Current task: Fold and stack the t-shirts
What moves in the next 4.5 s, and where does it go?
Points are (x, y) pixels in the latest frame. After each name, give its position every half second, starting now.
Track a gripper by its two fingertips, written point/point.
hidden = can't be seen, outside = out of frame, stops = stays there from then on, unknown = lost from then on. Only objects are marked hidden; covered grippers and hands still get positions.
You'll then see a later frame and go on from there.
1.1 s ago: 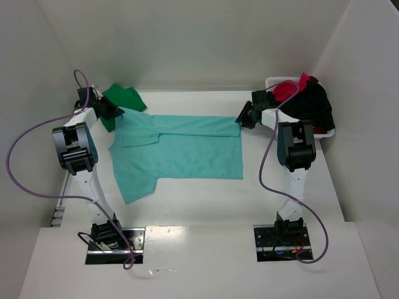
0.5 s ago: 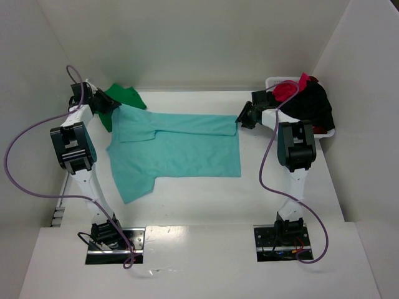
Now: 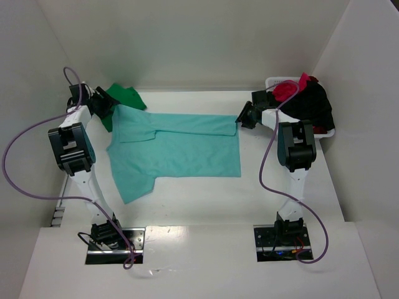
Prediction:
robot's left gripper: (112, 111)/(119, 102) (101, 114)/(114, 102) (106, 149)/(120, 135) (106, 175)/(117, 156) (114, 189)/(124, 171) (118, 196)/(126, 178) (122, 193)/(126, 184) (125, 190)/(125, 190) (126, 187)/(126, 187) (127, 187)/(127, 187)
robot's right gripper: (237, 122)/(242, 125) (236, 113)/(250, 121) (237, 132)/(252, 142) (237, 134)/(251, 144) (237, 133)/(251, 144) (228, 142)/(242, 152) (227, 147)/(241, 158) (230, 152)/(241, 163) (229, 158)/(241, 171) (229, 165)/(240, 177)

